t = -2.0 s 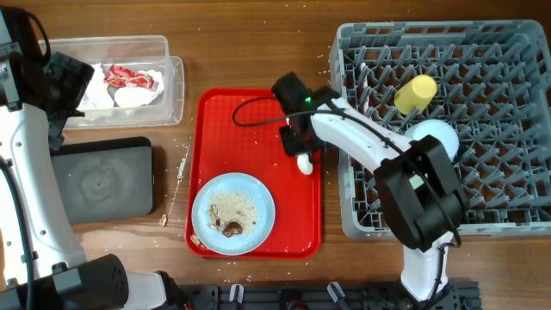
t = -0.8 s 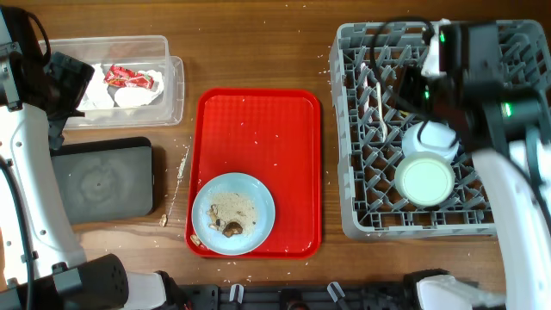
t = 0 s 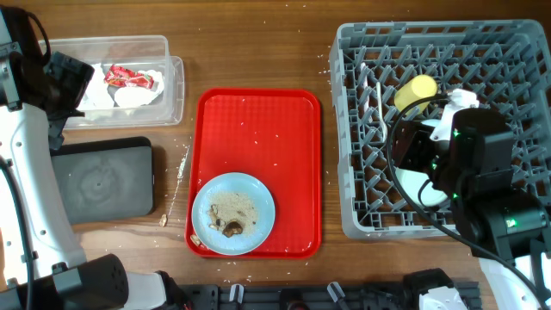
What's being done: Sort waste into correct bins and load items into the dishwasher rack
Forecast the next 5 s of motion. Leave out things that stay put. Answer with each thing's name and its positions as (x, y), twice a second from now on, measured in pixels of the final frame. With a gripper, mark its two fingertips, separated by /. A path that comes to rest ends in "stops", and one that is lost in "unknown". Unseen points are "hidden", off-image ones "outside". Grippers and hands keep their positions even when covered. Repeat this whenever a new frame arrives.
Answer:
robot's left gripper: (57, 129)/(80, 81) (57, 129)/(80, 81) (57, 129)/(80, 81) (57, 129)/(80, 81) (57, 129)/(80, 81) (93, 149)/(117, 102) (180, 148)/(227, 124) (195, 158)/(240, 136) (240, 186)/(272, 170) (254, 201)/(276, 183) (257, 205)/(276, 188)
robot's right gripper: (394, 124)/(415, 128) (398, 127)/(418, 131) (405, 138)/(425, 141) (402, 146)/(450, 157) (438, 110)/(484, 138) (513, 108)/(549, 150) (477, 103)/(519, 131) (499, 101)/(548, 132) (482, 93)/(530, 118) (474, 96)/(520, 120) (464, 102)/(508, 124)

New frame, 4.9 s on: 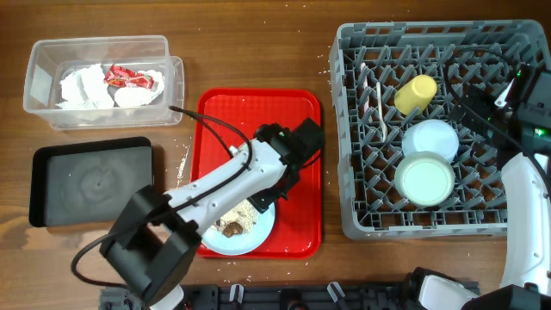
light blue plate: (233, 214) (233, 214) (233, 214) (226, 213) (215, 213) (199, 203) (136, 152) (99, 143) (98, 150) (97, 158) (119, 164)
red tray: (255, 172) (255, 172) (255, 172) (253, 175) (250, 179) stops
rice and food scraps: (232, 214) (232, 214) (232, 214) (222, 213) (207, 212) (188, 202) (131, 168) (112, 175) (104, 189) (101, 194) (101, 194)
robot's left gripper: (256, 202)/(276, 185) (260, 205)/(276, 188) (245, 192)/(260, 179) (256, 196)/(262, 192) (254, 196)/(254, 196) (232, 180)/(232, 180) (154, 116)/(154, 116) (108, 102)/(108, 101) (71, 110)/(71, 110) (67, 128)/(67, 127) (82, 135)/(82, 135)

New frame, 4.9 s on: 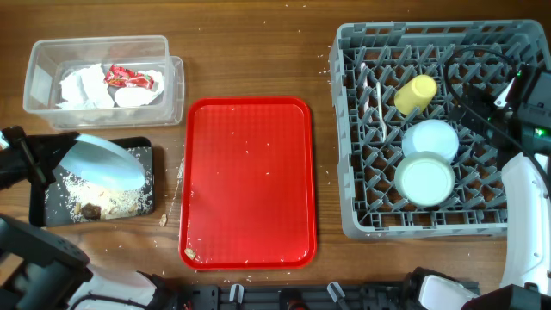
light blue plate: (101, 162) (192, 171) (248, 182) (248, 191) (244, 190) (244, 190) (260, 165) (328, 101) (384, 58) (378, 67) (375, 69)
robot's left gripper: (79, 134)/(79, 134) (203, 133)/(203, 133) (288, 163)/(290, 162) (169, 142)/(208, 109) (96, 162)/(124, 115) stops
robot's right gripper: (463, 102)/(507, 124) (463, 102)/(506, 124) (462, 102)/(506, 124) (431, 93)/(463, 119) (271, 190)/(308, 173) (252, 162)/(281, 144) (278, 168)/(279, 168) (411, 79)/(412, 79) (421, 74)/(422, 74) (368, 80)/(405, 88) (437, 67)/(437, 67)

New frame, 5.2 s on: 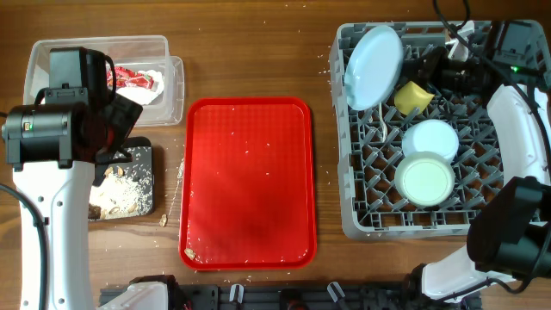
light blue plate: (374, 67) (363, 56) stops
robot's left gripper: (96, 163)/(123, 116) (96, 163)/(123, 116) (96, 163)/(123, 116) (96, 163)/(123, 116) (96, 163)/(123, 116) (96, 163)/(123, 116) (97, 182)/(127, 136) (144, 180)/(176, 156) (146, 176)/(180, 164) (145, 166)/(186, 162) (145, 166)/(186, 162)
robot's right gripper: (400, 68)/(400, 68) (409, 131)/(410, 131) (386, 186)/(431, 176) (359, 183)/(399, 161) (365, 173)/(409, 153) stops

